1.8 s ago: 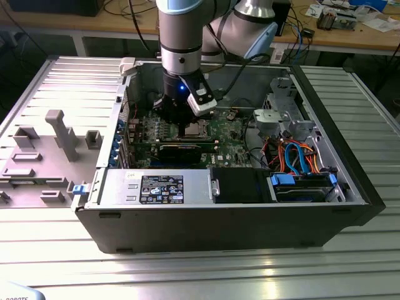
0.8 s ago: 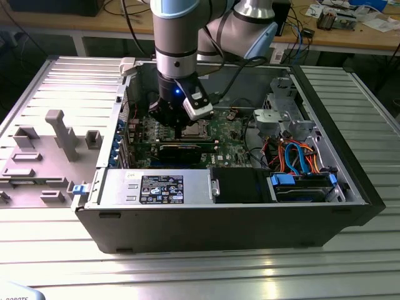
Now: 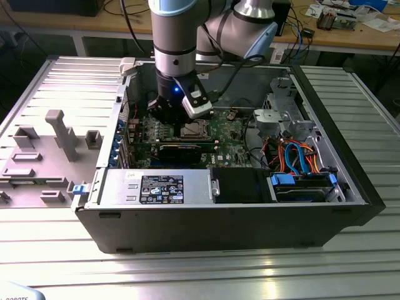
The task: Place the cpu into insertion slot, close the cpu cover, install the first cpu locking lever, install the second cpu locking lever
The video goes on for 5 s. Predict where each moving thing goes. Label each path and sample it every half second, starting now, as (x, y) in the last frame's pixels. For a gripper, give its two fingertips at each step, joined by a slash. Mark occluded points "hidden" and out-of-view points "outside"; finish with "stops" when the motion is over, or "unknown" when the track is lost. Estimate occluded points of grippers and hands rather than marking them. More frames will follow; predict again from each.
gripper: (176, 142)/(176, 142) (175, 137)/(175, 137) (176, 131)/(176, 131) (181, 134)/(181, 134) (181, 137)/(181, 137) (179, 140)/(179, 140) (177, 142)/(177, 142) (176, 143)/(176, 143) (175, 145)/(175, 145) stops

